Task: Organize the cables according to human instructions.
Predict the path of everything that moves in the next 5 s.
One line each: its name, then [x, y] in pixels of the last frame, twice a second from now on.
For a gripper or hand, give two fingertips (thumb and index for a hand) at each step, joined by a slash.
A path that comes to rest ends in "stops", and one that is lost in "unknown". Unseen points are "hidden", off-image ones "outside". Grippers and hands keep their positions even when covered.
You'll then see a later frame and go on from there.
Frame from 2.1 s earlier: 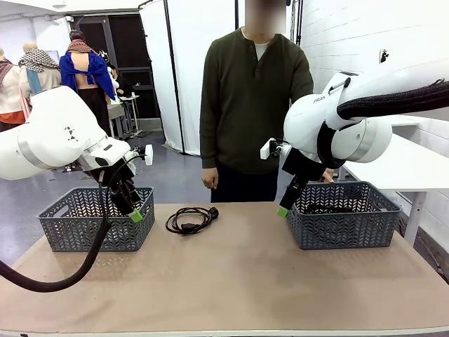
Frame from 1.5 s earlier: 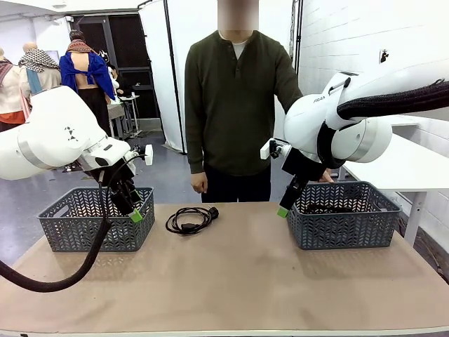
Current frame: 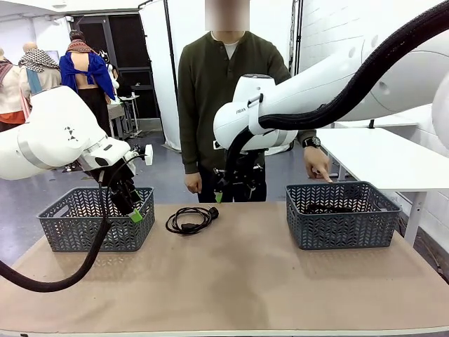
robot's right gripper: [247, 198]/[219, 201] [248, 197]/[220, 200] [247, 197]/[220, 200] [241, 202]/[211, 201] [228, 208]/[202, 203] [223, 216]/[200, 209] [224, 219]/[201, 211] [224, 218]/[201, 211] [223, 220]/[201, 212] [220, 225]/[200, 215] [220, 225]/[202, 214]

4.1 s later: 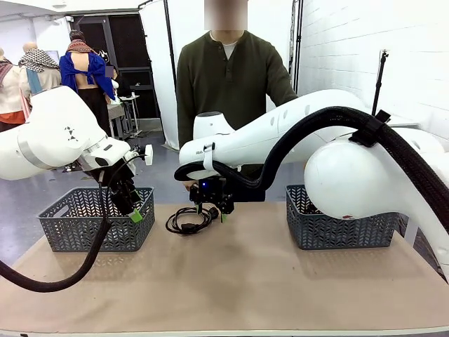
coiled black power cable: [192, 220] [192, 220] [192, 220] [192, 220] [192, 220] [192, 220] [192, 220] [192, 222] [196, 225] [199, 223] [214, 215]
robot's right gripper: [222, 222]/[201, 213] [220, 225]/[200, 215] [219, 226]/[201, 215] [220, 230]/[202, 219] [221, 233]/[203, 223] [220, 233]/[202, 223] [219, 235]/[201, 225] [218, 235]/[204, 228] [215, 233]/[210, 231] [216, 232]/[213, 230] [227, 211]/[224, 210]

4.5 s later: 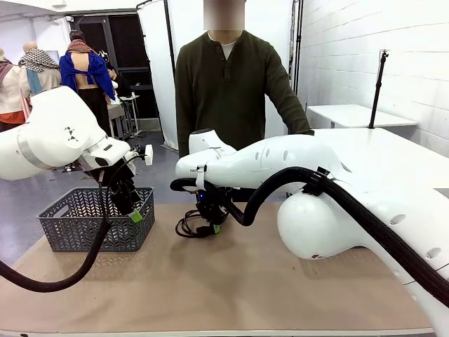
coiled black power cable: [199, 223] [214, 215] [228, 208] [240, 202] [241, 203] [258, 190] [281, 176] [300, 171] [311, 178] [316, 184] [321, 190]
hand on the right: outside outside outside [294, 178]/[301, 179] [271, 184]/[275, 184] [266, 187]/[270, 187] stops
robot's right gripper: [216, 232]/[213, 230] [227, 211]/[224, 210] [250, 196]/[246, 196] [259, 193]/[255, 194] [259, 194]/[255, 195] [274, 178]/[270, 179] [302, 165]/[298, 166] [322, 162]/[318, 162] [329, 170]/[325, 171] [341, 173]/[337, 173] [341, 180]/[336, 181]

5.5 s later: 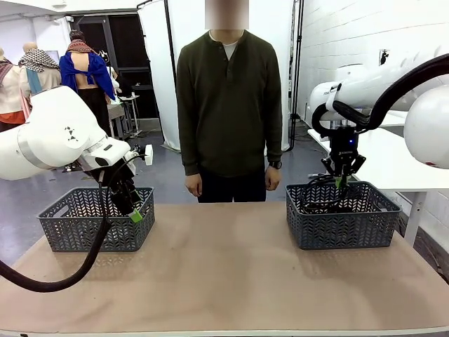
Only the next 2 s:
coiled black power cable: [325, 194] [328, 201] [328, 210] [327, 216] [327, 216]
hand on the left: [200, 195]/[196, 195] [199, 196]/[196, 195] [196, 195]/[192, 194] [192, 195]/[188, 194] [187, 196]/[183, 195]
hand on the right: [267, 189]/[270, 190] [266, 189]/[269, 190] [263, 190]/[267, 191] [260, 191]/[264, 192] [255, 190]/[259, 191]
robot's right gripper: [344, 187]/[339, 187] [345, 188]/[337, 189] [351, 185]/[330, 186] [354, 183]/[326, 184] [354, 183]/[326, 184]

